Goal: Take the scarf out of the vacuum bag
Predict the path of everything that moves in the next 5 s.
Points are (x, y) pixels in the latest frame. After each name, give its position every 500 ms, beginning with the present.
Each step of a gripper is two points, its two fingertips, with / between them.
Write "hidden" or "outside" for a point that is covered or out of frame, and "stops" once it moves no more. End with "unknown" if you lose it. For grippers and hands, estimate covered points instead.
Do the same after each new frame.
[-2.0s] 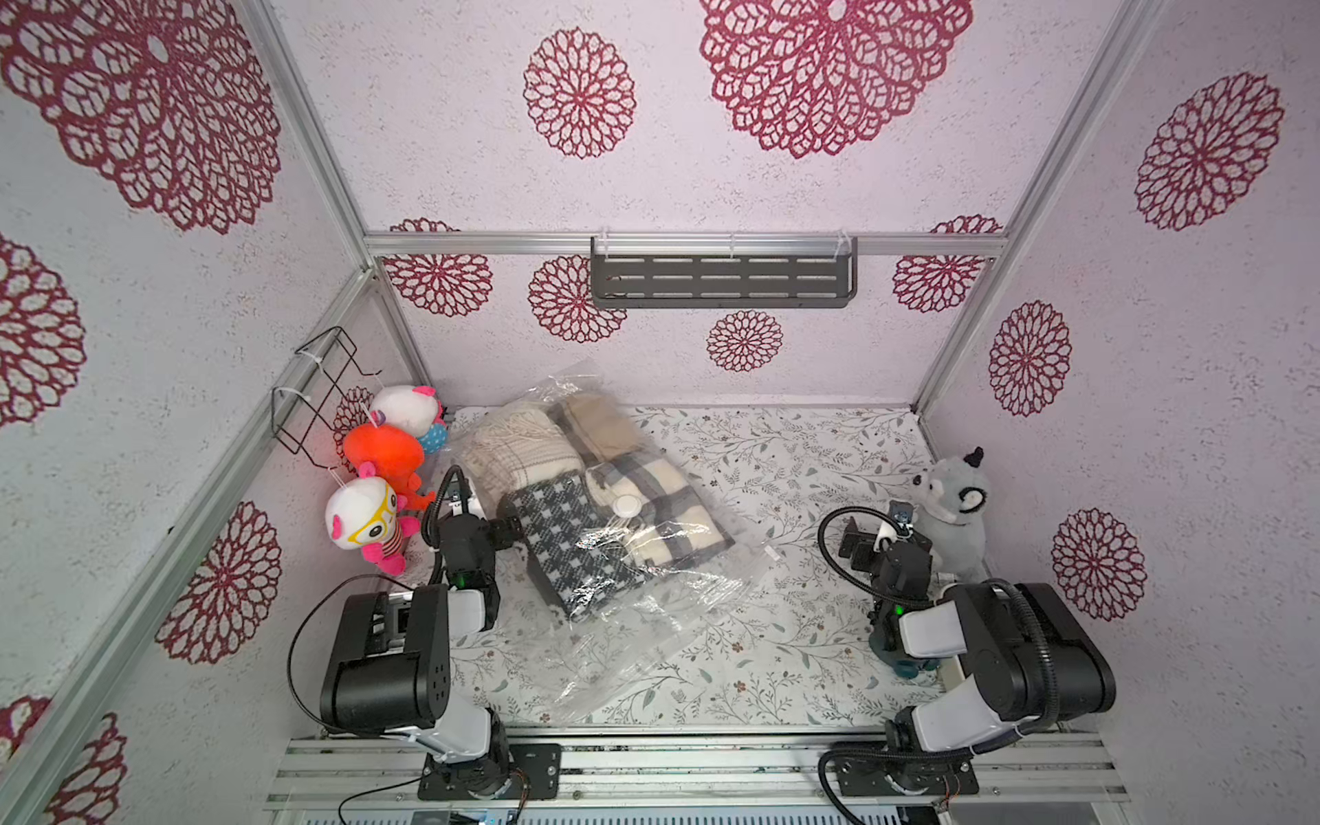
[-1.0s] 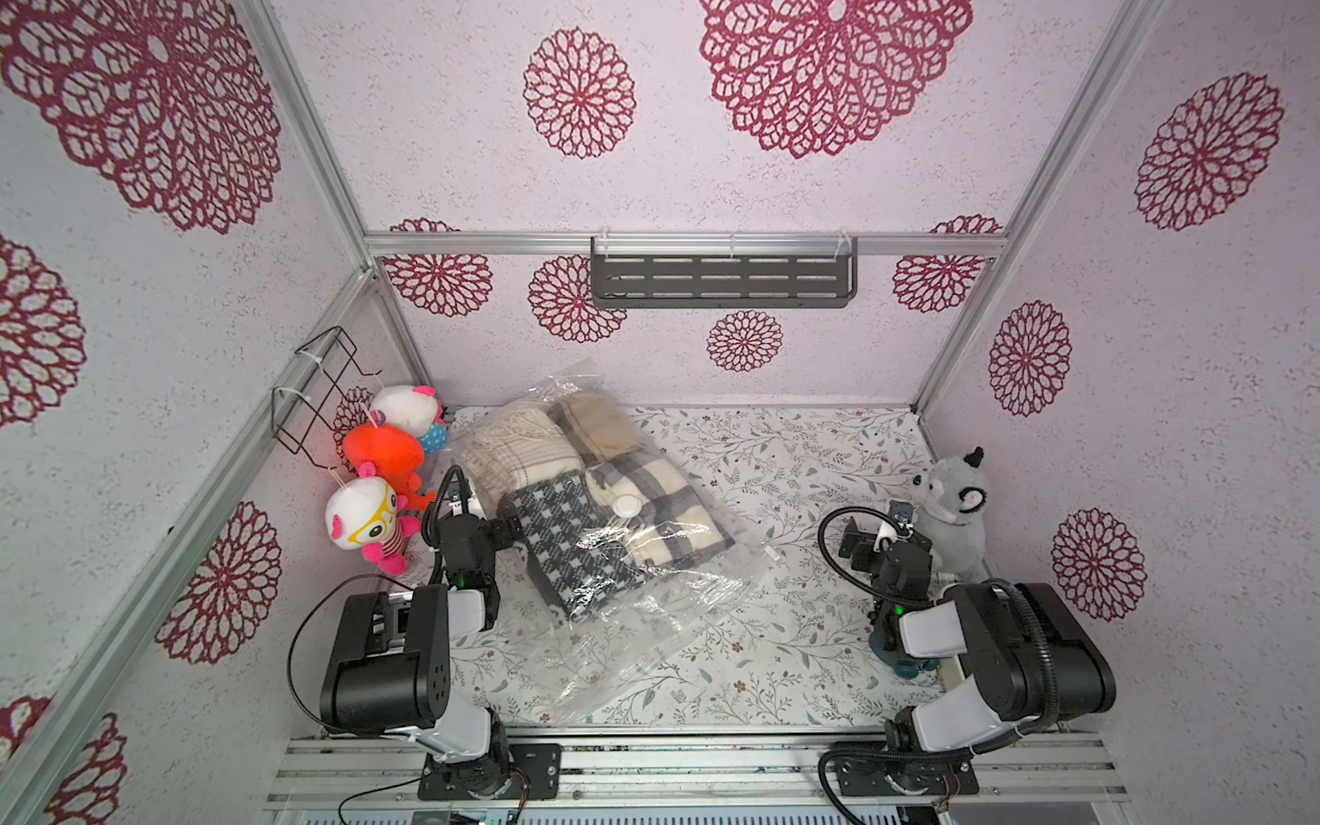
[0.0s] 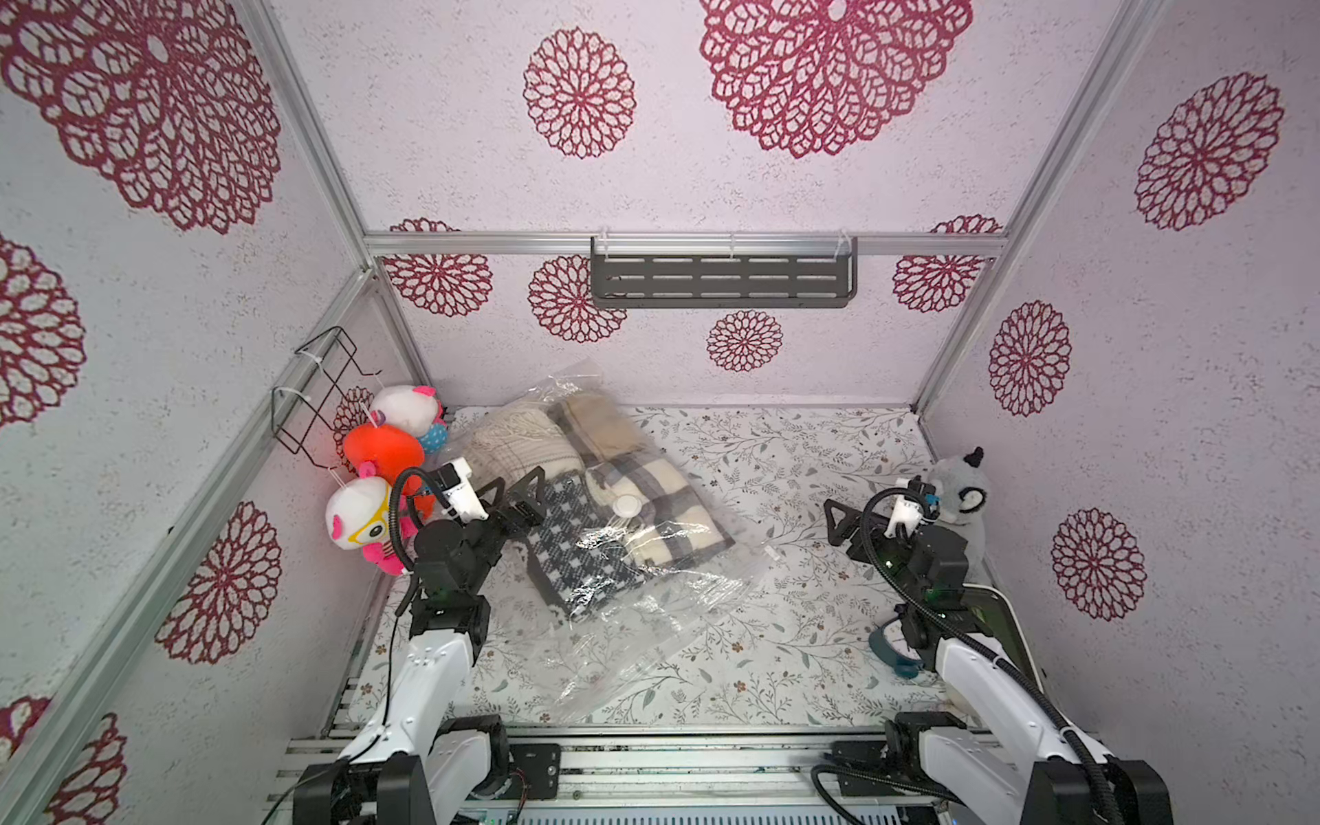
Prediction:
clear plastic vacuum bag: (600, 536) (600, 536) (599, 536) (596, 533) (593, 529) (590, 524) (588, 520) stops
robot's left gripper: (504, 481)/(538, 469) (633, 522)/(676, 530) (681, 587)/(725, 616) (682, 594)/(693, 601) (705, 549)/(706, 549) (702, 510)/(702, 511) (703, 501)/(703, 501) (721, 478)/(722, 478) (721, 455)/(722, 455) (718, 466)/(718, 466) (722, 483)/(722, 483)
robot's right gripper: (825, 504)/(863, 514) (793, 546)/(829, 553) (797, 571)/(831, 578) (793, 580)/(824, 588) (746, 613)/(768, 608) (690, 559)/(707, 561) (708, 555)/(728, 560) (700, 568)/(719, 570) (668, 567)/(681, 569) (674, 565)/(690, 570) (666, 535)/(691, 550)

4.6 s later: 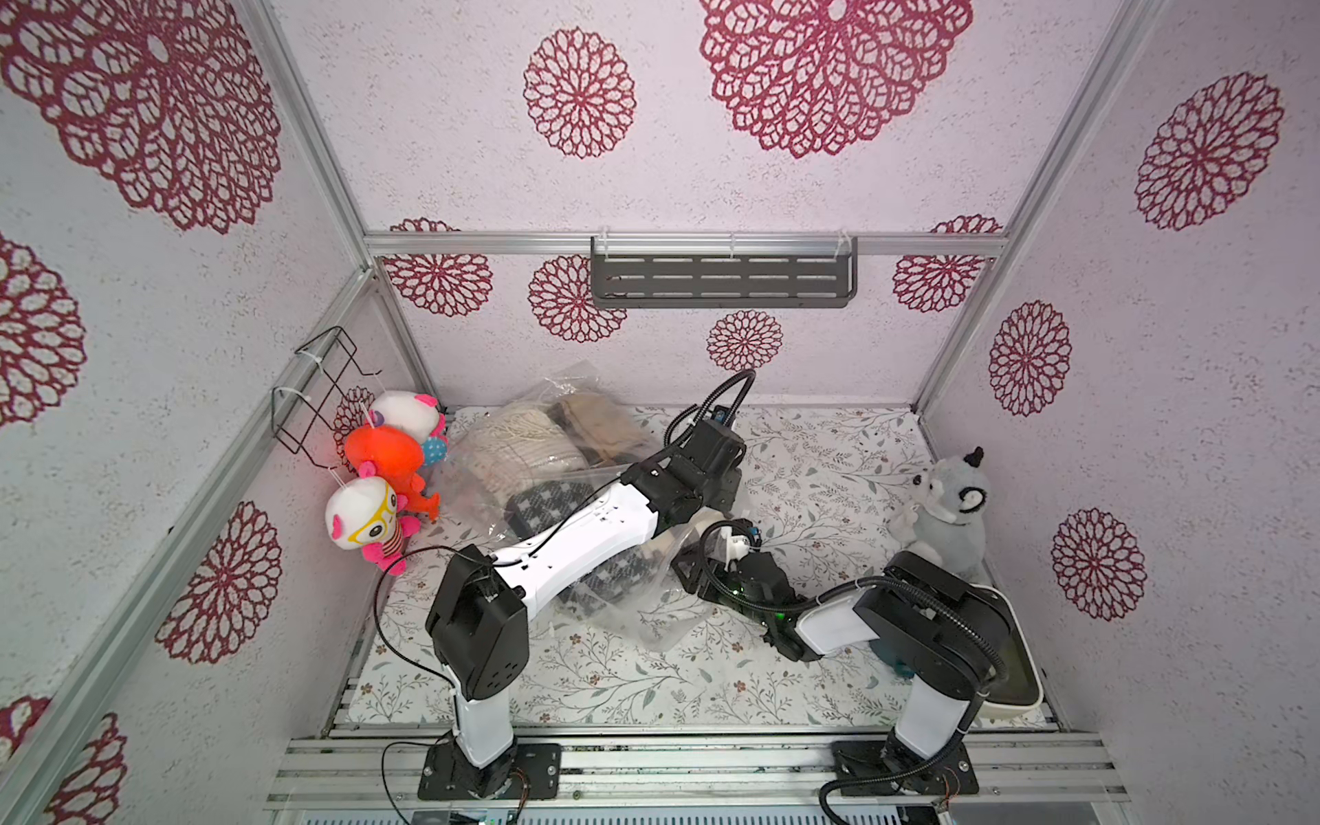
cream and grey plaid scarf: (652, 507) (652, 507) (652, 507) (652, 507) (652, 507) (652, 507) (657, 510) (676, 524) (704, 544) (728, 550) (752, 552)
black and white houndstooth scarf: (582, 542) (582, 542) (582, 542) (582, 542) (582, 542) (583, 542) (587, 545) (596, 552) (606, 561) (621, 565) (637, 568)
robot's left gripper: (716, 473)/(717, 473) (723, 484)/(724, 484) (719, 484)/(720, 484) (720, 485)/(720, 485) (721, 484)/(721, 484) (721, 484)/(722, 484) (702, 470)/(703, 470) (706, 463)/(707, 463) (703, 466)/(703, 466) (699, 477)/(699, 477) (680, 486)/(680, 486)
robot's right gripper: (674, 561)/(696, 568) (663, 530)/(687, 546) (667, 535)/(690, 548) (660, 538)/(684, 552) (666, 533)/(693, 549) (659, 529)/(670, 535) (679, 547)/(681, 548) (693, 570)/(695, 571) (735, 583)/(738, 584) (779, 592)/(782, 593) (804, 585)/(807, 587)

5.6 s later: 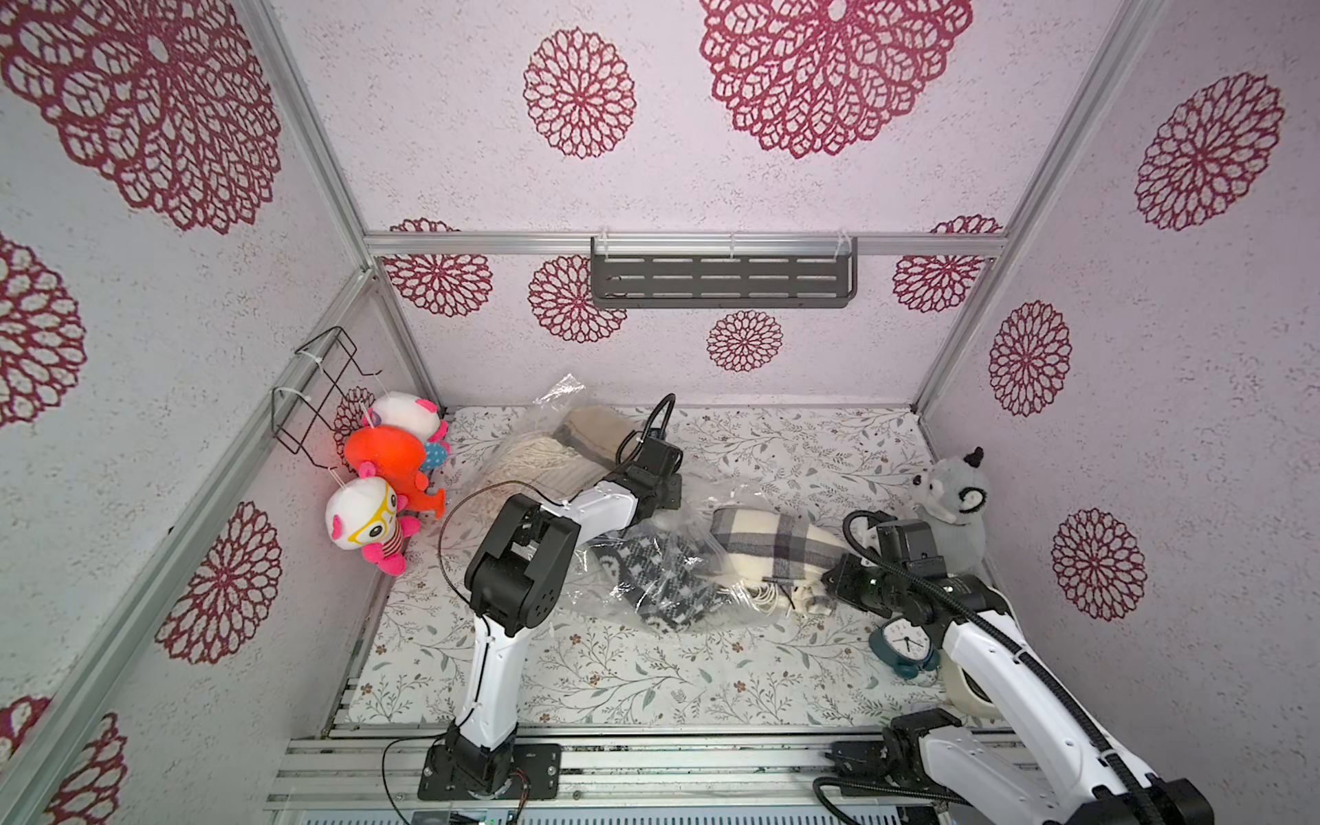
cream and grey plaid scarf: (780, 555) (792, 551) (808, 539) (820, 533) (820, 532) (814, 507) (807, 478) (806, 469) stops
beige checked scarf: (532, 474) (518, 478) (505, 482) (505, 485) (507, 487) (512, 488) (517, 489) stops
robot's left gripper: (660, 484)/(661, 484) (614, 471)/(614, 471) (602, 458)/(602, 458) (628, 451)/(629, 451) (667, 448)/(667, 448) (680, 452)/(681, 452) (688, 467)/(689, 467) (686, 474)/(687, 475) (695, 478)/(696, 478) stops
robot's right gripper: (826, 579)/(829, 581) (842, 602)/(845, 604) (869, 557)/(873, 559) (864, 531)/(890, 540) (841, 539)/(868, 547) (827, 534)/(850, 543) (813, 480)/(833, 487) (802, 492)/(824, 499) (792, 476)/(812, 483) (795, 488)/(817, 495) (805, 402)/(826, 410)

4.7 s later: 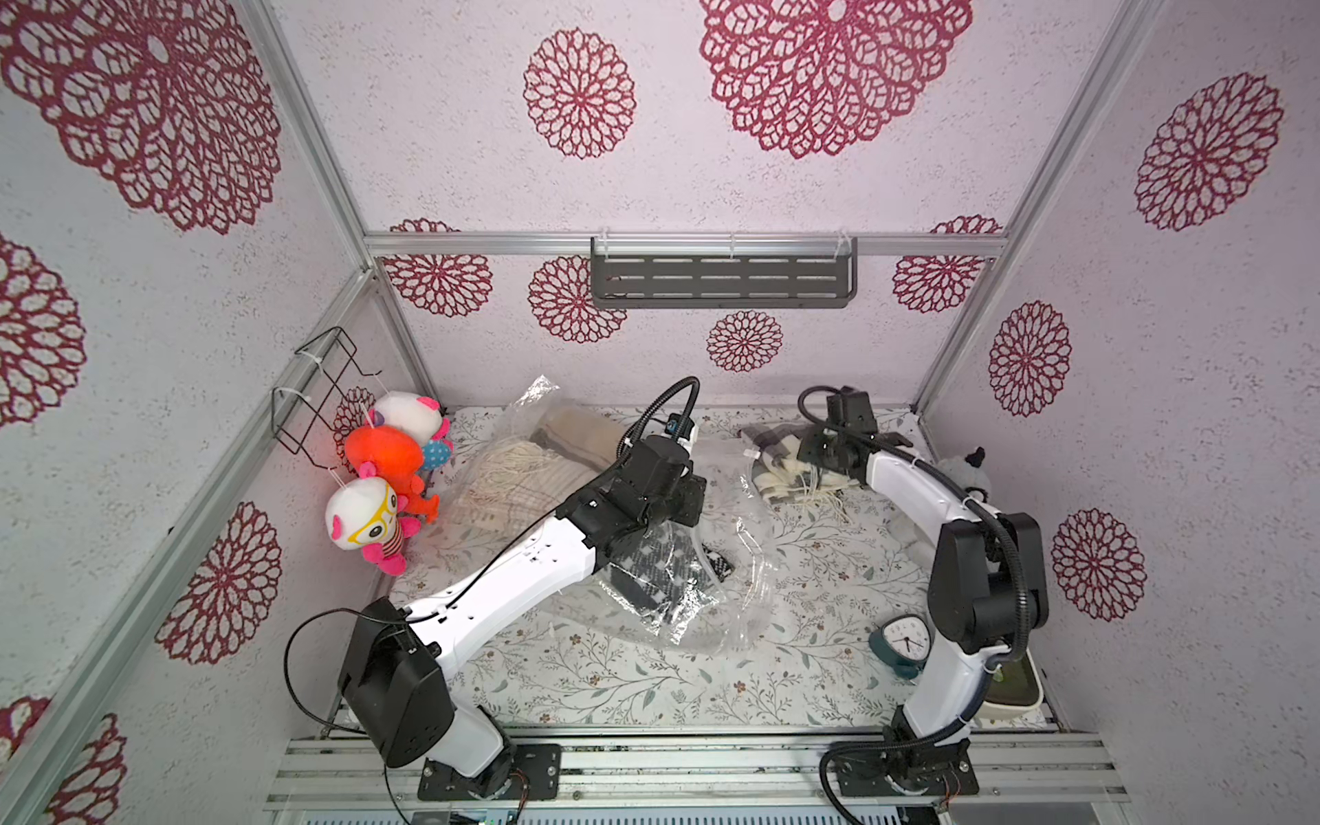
black and white houndstooth scarf: (656, 569) (656, 570) (656, 571) (656, 571) (654, 573) (654, 576) (655, 580) (656, 585) (700, 583) (755, 580) (765, 569)
robot's left gripper: (695, 481)/(696, 482) (691, 485)/(692, 485) (693, 488)/(693, 489) (695, 486)/(696, 486) (704, 487)/(705, 487) (710, 494)/(711, 494) (711, 495)/(711, 496) (692, 505)/(693, 506) (680, 504)/(681, 504) (675, 505)/(676, 506) (662, 506)/(662, 506)
robot's right gripper: (803, 445)/(827, 453) (797, 438)/(817, 445) (799, 471)/(820, 478) (803, 476)/(828, 485) (750, 578)/(777, 580) (705, 581)/(738, 587) (666, 583)/(695, 591) (681, 581)/(684, 582) (736, 578)/(740, 578) (796, 586)/(800, 587) (816, 564)/(821, 564)

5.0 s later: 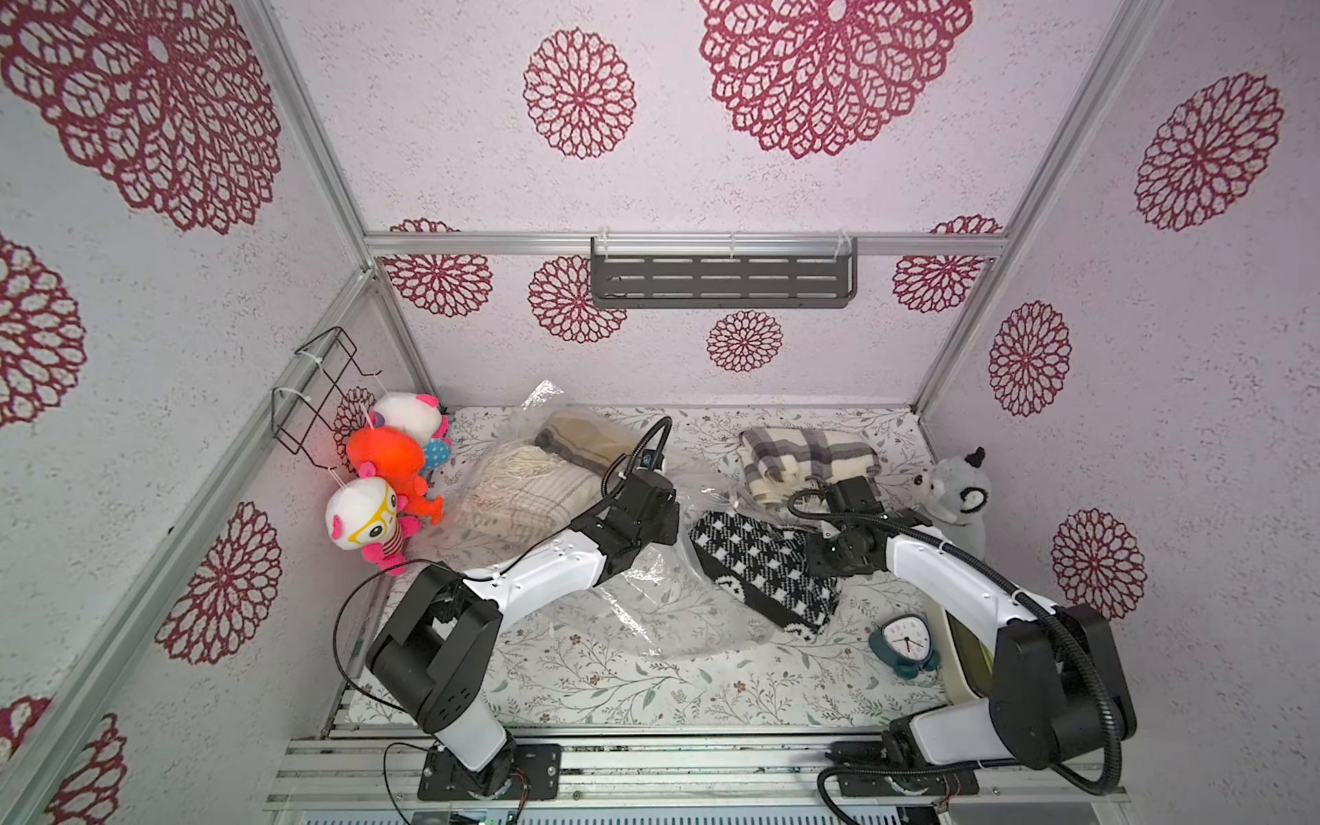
black and white houndstooth scarf: (765, 569) (790, 561) (803, 557) (808, 555) (808, 555) (813, 553) (815, 551) (816, 551) (813, 551) (811, 552) (811, 561)
robot's left gripper: (662, 506)/(662, 506) (664, 503)/(664, 504) (651, 500)/(651, 500) (670, 488)/(670, 488) (668, 493)/(669, 493) (652, 494)/(669, 496) (715, 551)/(762, 576) (759, 580)/(805, 608) (756, 606)/(756, 606) (694, 610)/(695, 611) (636, 618)/(637, 618)
robot's right gripper: (816, 564)/(821, 564) (844, 551)/(849, 551) (854, 539)/(871, 540) (825, 525)/(873, 531) (828, 559)/(862, 570) (835, 542)/(871, 553) (827, 549)/(863, 562) stops

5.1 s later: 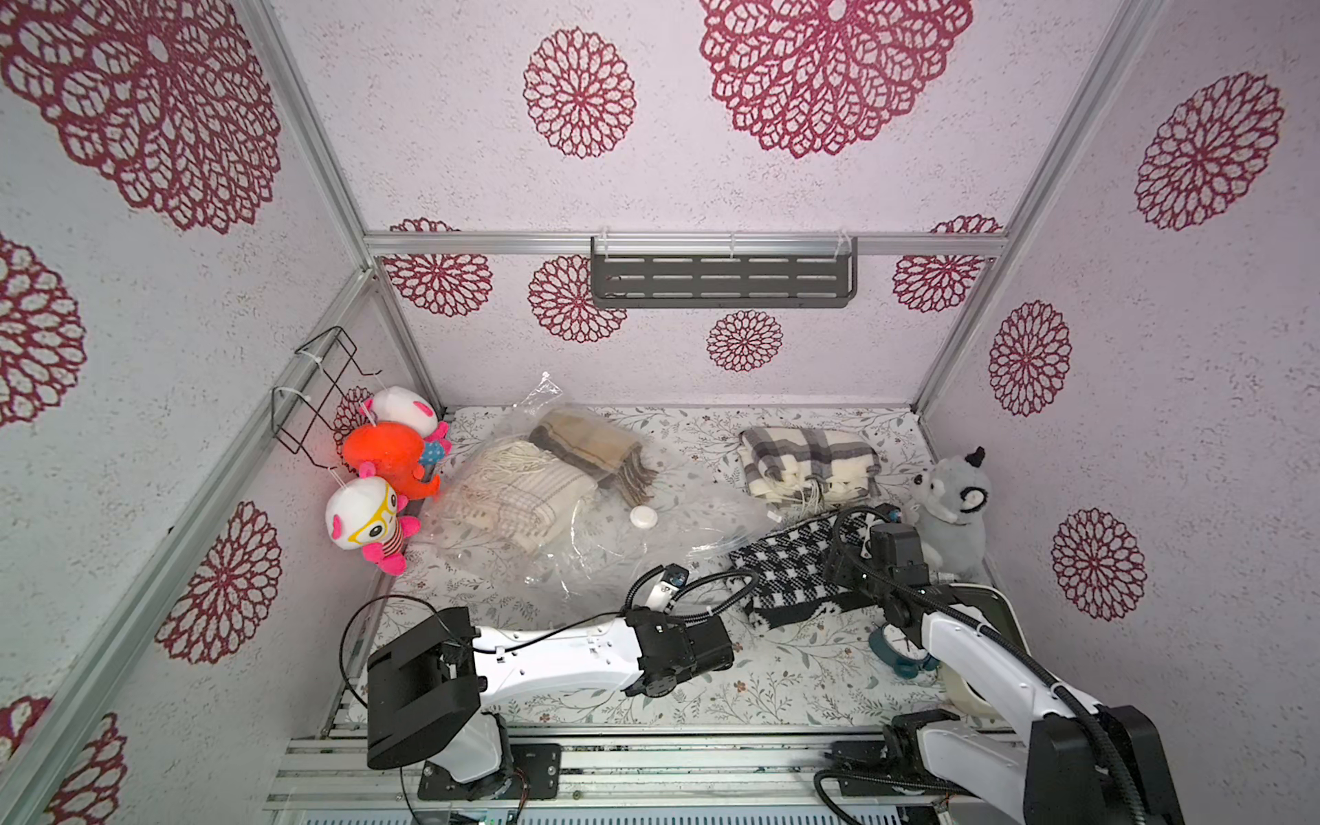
clear plastic vacuum bag: (588, 516) (580, 528) (583, 528) (580, 525) (580, 533) (582, 539) (585, 543) (586, 544) (579, 539) stops
black and white houndstooth scarf: (811, 563) (813, 565) (815, 564) (818, 567) (826, 563) (829, 559) (828, 542) stops
robot's left gripper: (631, 616)/(640, 619) (667, 524)/(720, 544) (705, 530)/(726, 544) (638, 494)/(638, 494) (609, 500)/(610, 500) (631, 517)/(632, 517) (643, 523)/(643, 523) (656, 522)/(656, 522) (684, 495)/(684, 495) stops
robot's right gripper: (823, 554)/(858, 566) (779, 556)/(813, 561) (795, 547)/(828, 557) (810, 543)/(843, 556) (805, 539)/(841, 550) (782, 609)/(818, 614) (764, 559)/(797, 568) (755, 536)/(792, 539) (702, 597)/(723, 590) (642, 554)/(654, 549) (674, 570)/(690, 567)

